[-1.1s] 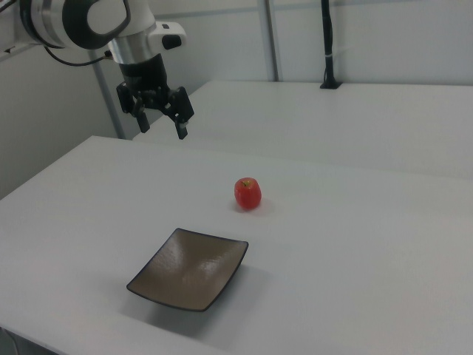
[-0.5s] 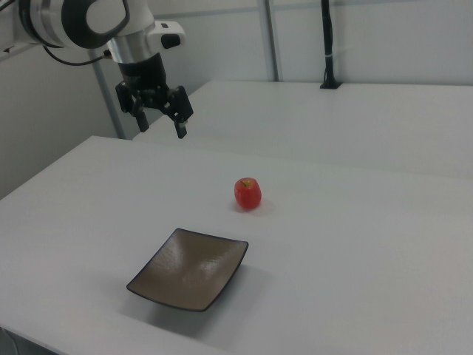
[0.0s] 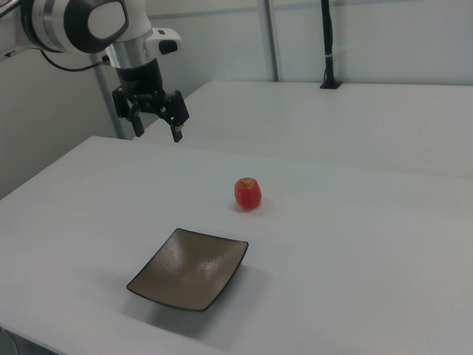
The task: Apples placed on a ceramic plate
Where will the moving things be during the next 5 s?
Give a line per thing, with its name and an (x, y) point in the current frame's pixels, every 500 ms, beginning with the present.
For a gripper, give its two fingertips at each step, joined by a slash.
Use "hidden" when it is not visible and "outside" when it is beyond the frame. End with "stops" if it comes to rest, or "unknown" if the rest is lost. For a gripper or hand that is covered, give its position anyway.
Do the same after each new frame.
red apple: (248, 193) (248, 193) (248, 193) (248, 193) (248, 193) (248, 193) (238, 165) (226, 135) (201, 169) (176, 204) (178, 238)
gripper: (179, 140)/(144, 135) (217, 118)/(184, 114) (248, 140)/(218, 136) (256, 171)/(227, 169) (261, 186)/(233, 186) (261, 192)/(239, 193) (261, 186)/(240, 188) (243, 133)/(220, 135) (196, 130)/(172, 129) (178, 192)/(151, 191) (200, 239)/(173, 237)

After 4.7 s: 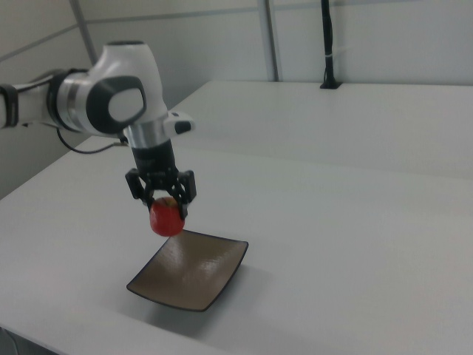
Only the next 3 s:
red apple: (167, 217) (184, 251) (188, 260) stops
gripper: (183, 214)/(156, 213) (202, 250)/(177, 248) (205, 261)/(180, 260) (208, 261)/(175, 259) (190, 184)/(154, 184) (154, 136)/(118, 130) (184, 125)/(151, 119)

